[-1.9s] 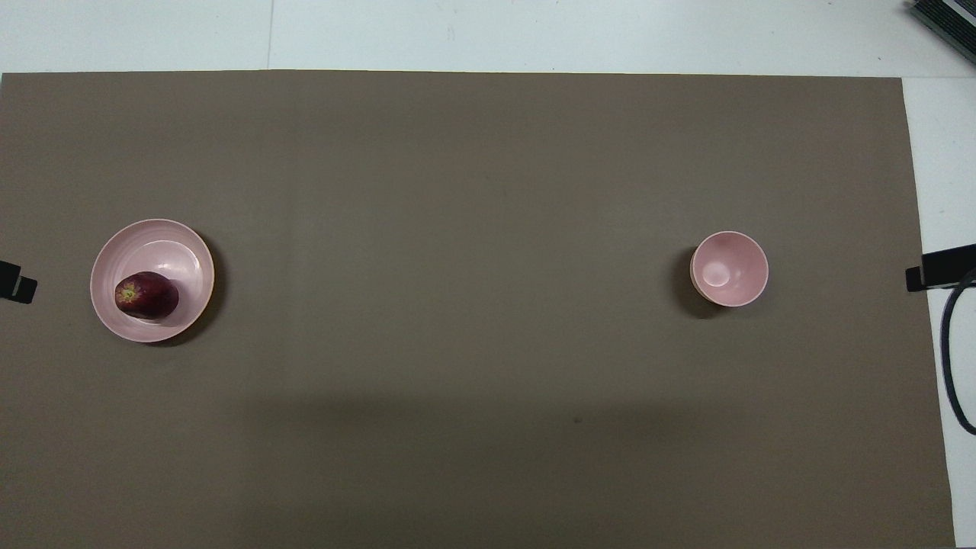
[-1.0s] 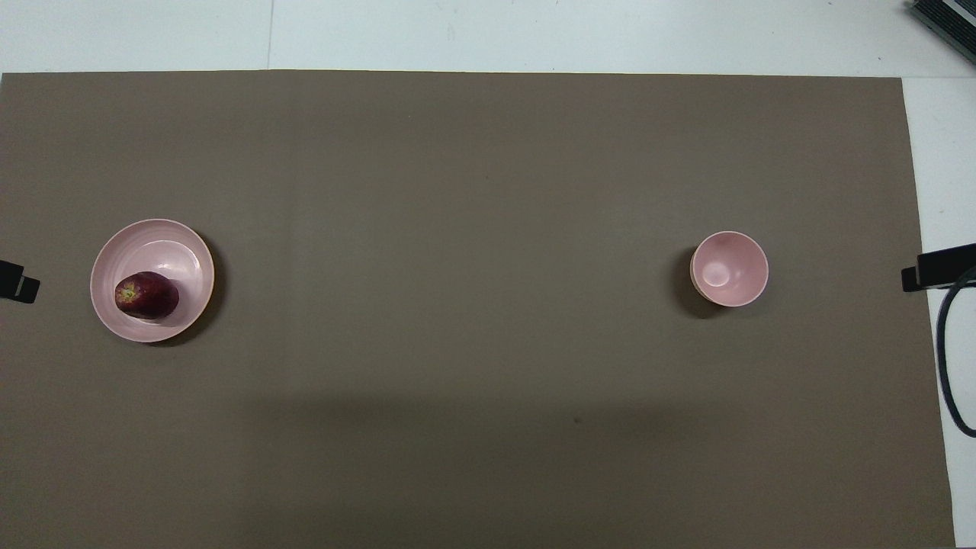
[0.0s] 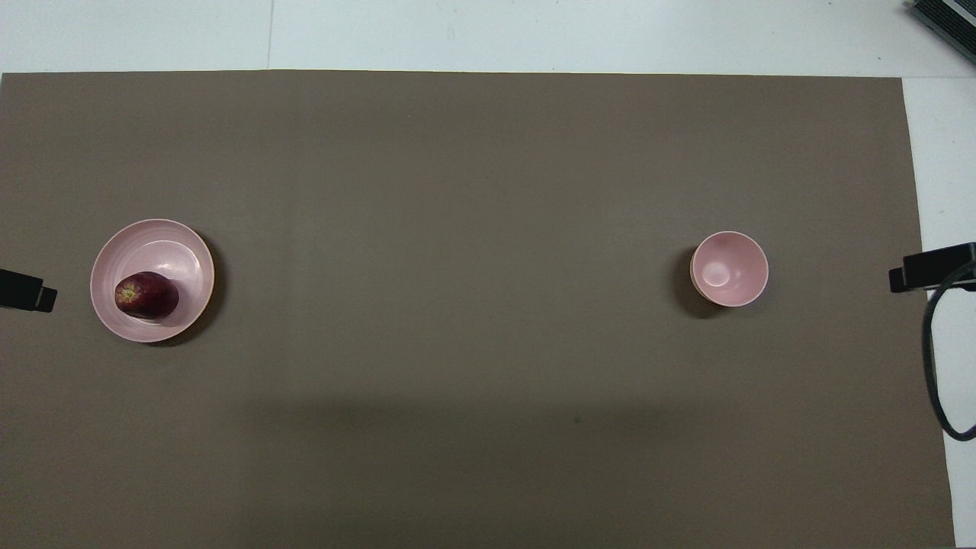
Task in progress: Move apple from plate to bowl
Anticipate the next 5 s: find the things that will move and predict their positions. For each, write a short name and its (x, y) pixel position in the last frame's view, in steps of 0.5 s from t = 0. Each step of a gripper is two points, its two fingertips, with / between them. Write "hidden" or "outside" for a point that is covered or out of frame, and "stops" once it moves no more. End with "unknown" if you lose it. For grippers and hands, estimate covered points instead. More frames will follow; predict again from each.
dark red apple: (146, 294) (146, 294) (146, 294) (146, 294) (146, 294) (146, 294) (151, 293) (161, 285) (186, 276) (272, 277) (377, 272)
robot's left gripper: (44, 300)/outside (69, 295)/outside (93, 280)/(17, 275) (110, 280)/(42, 276) (145, 281)/(84, 275) (158, 287)/(101, 282) (160, 290)/(119, 287) (172, 277)/(131, 274) (205, 275)/(164, 269) (304, 274)/(267, 277) (386, 260)/(354, 271)
robot's right gripper: outside/(899, 281) outside/(900, 281) outside/(900, 281) outside/(913, 280) outside/(903, 281) outside/(901, 284) outside/(900, 285) (969, 291)/(882, 289) (877, 294)/(802, 269) (744, 276)/(686, 232) (612, 277)/(575, 218)

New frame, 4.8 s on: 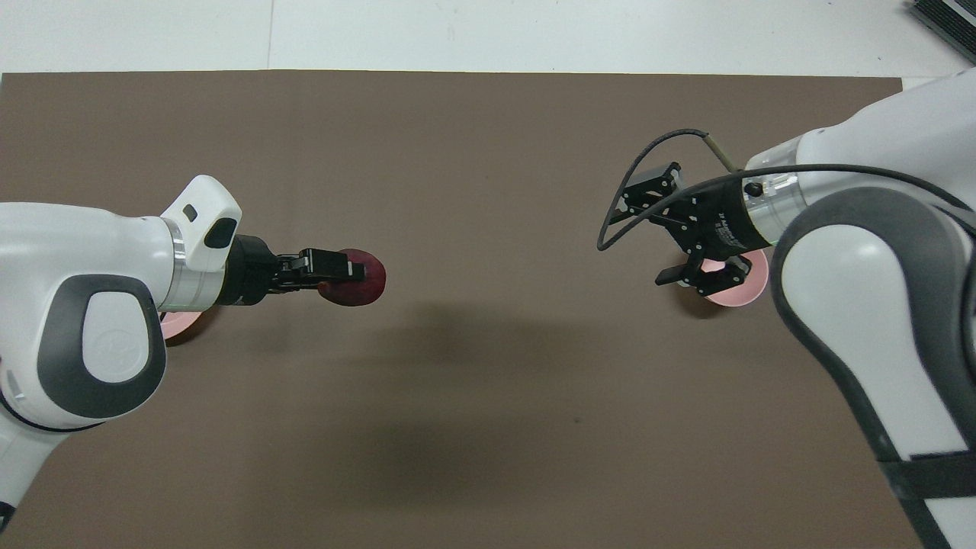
dark red apple: (352, 278) (413, 263) (455, 252) (463, 251) (470, 252) (474, 254) (480, 253) (499, 249) (608, 259) (691, 255) (726, 250)
robot's left gripper: (357, 271)/(324, 279) (424, 249)/(393, 263) (462, 243)/(430, 258) (479, 244)/(446, 259) (480, 245)/(447, 260) (480, 245)/(448, 261) (477, 233)/(434, 254) (457, 238)/(411, 255) (362, 274)/(306, 273) (245, 256)/(173, 248) (139, 249)/(49, 243)
robot's right gripper: (661, 275)/(616, 220) (558, 285)/(530, 219) (511, 283)/(491, 213) (488, 285)/(470, 216) (482, 285)/(464, 221) (480, 279)/(463, 225) (483, 278)/(464, 225) (544, 267)/(519, 220) (647, 259)/(604, 240) (748, 243)/(702, 241) (759, 237)/(715, 238)

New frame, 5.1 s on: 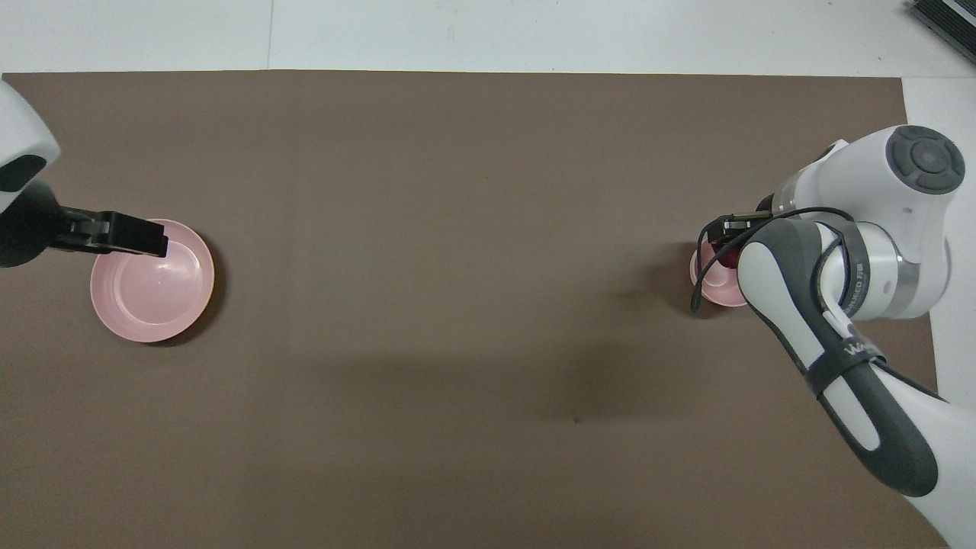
dark red apple: (737, 249) (729, 255) (728, 261) (727, 265) (723, 272) stops
robot's left gripper: (132, 258)/(41, 252) (91, 263)/outside (90, 266)/outside (76, 268)/outside (58, 267)/outside (58, 273)/outside (55, 279)/outside stops
robot's right gripper: (756, 237)/(713, 238) (751, 243)/(708, 244) (750, 252)/(707, 254) (751, 259)/(707, 260) (747, 267)/(705, 268) (756, 264)/(701, 265) (788, 232)/(727, 234) (884, 260)/(807, 260) (974, 295)/(893, 295) outside/(955, 288) outside/(947, 289)

